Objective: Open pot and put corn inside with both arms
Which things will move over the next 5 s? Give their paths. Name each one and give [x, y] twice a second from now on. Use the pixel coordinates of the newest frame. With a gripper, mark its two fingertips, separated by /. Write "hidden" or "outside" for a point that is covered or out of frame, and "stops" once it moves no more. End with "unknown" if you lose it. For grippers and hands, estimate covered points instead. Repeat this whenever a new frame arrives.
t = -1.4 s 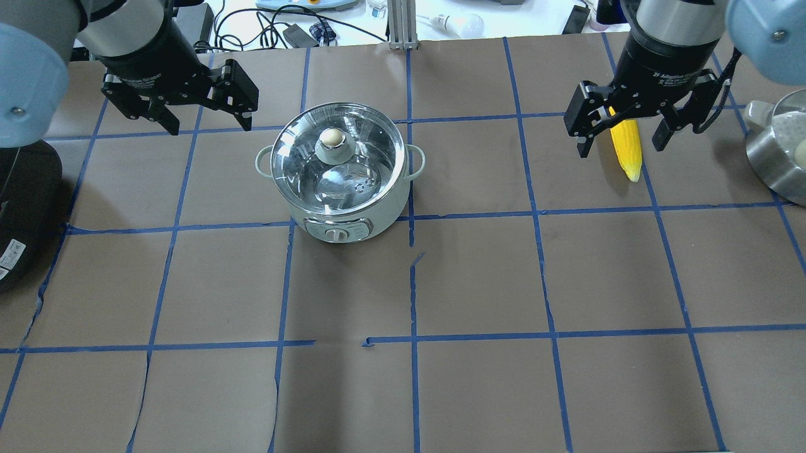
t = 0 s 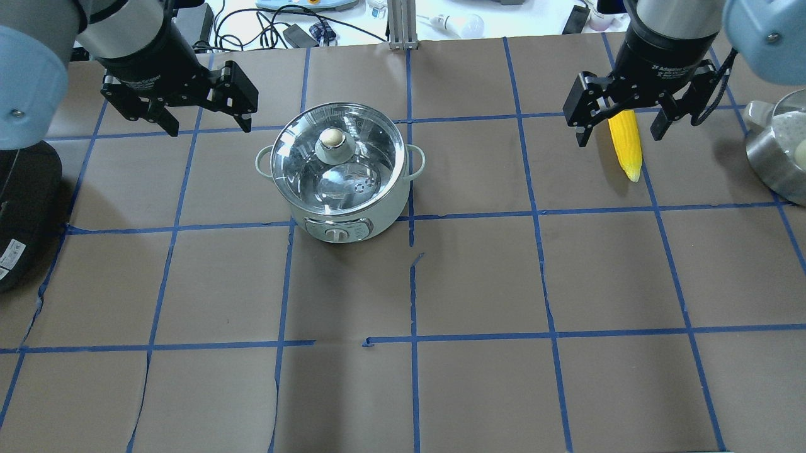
glass pot lid: [338, 157] [338, 157] [338, 157] [338, 157] [338, 157] [338, 157] [338, 157] [338, 157] [336, 157] [327, 144] [248, 124]
yellow corn cob: [626, 141] [626, 141] [626, 141] [626, 141] [626, 141] [626, 141] [626, 141] [626, 141] [624, 141] [618, 137] [602, 110]
robot's left gripper: [181, 132]/[247, 127] [181, 131]/[247, 127] [181, 130]/[247, 125] [190, 133]/[253, 127] [252, 120]/[307, 113] [295, 126]/[346, 120] [305, 136]/[354, 132] [309, 146]/[353, 142] [318, 148]/[346, 145] [312, 131]/[339, 129] [233, 111]/[261, 110]
robot's right gripper: [583, 142]/[651, 136] [582, 141]/[651, 135] [583, 141]/[651, 135] [585, 105]/[653, 99] [605, 105]/[665, 103] [604, 115]/[654, 115] [596, 129]/[640, 130] [600, 135]/[644, 136] [599, 142]/[640, 143] [610, 142]/[630, 143] [591, 114]/[612, 114]

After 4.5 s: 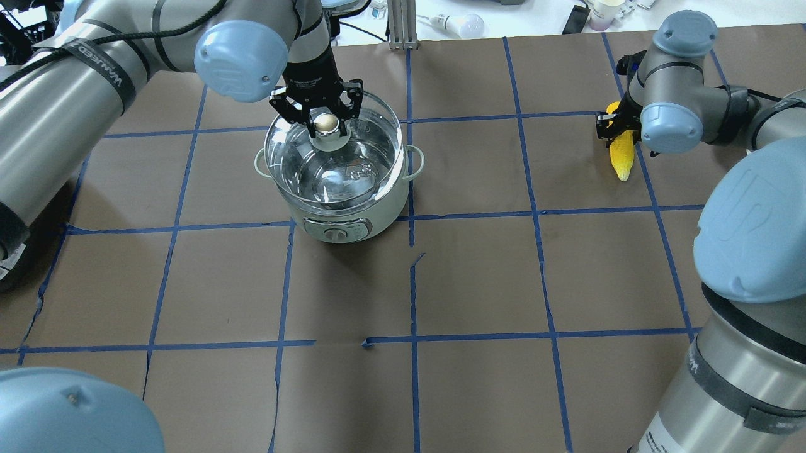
glass pot lid: [334, 146] [255, 126] [189, 151] [159, 183] [166, 209] [174, 213] [181, 216] stops
yellow corn cob: [620, 140] [604, 113] [507, 93] [404, 102] [334, 133] [338, 152] [341, 169] stops
robot's left gripper: [314, 134]/[341, 131] [243, 111]/[271, 109] [148, 132]/[175, 132] [139, 176]/[164, 176] [148, 200]/[172, 199] [158, 206]/[181, 205] [146, 201]/[186, 200] [135, 167]/[183, 168] [190, 125]/[247, 126] [228, 128]/[293, 128] [221, 126]/[288, 126]
robot's right gripper: [609, 143]/[630, 144] [597, 118]/[617, 118] [505, 81]/[522, 78] [381, 112]/[398, 108] [326, 134]/[343, 130] [318, 149]/[353, 141] [340, 127]/[388, 115] [440, 101]/[496, 95] [526, 103]/[590, 99] [559, 126]/[626, 125] [564, 134]/[633, 134]

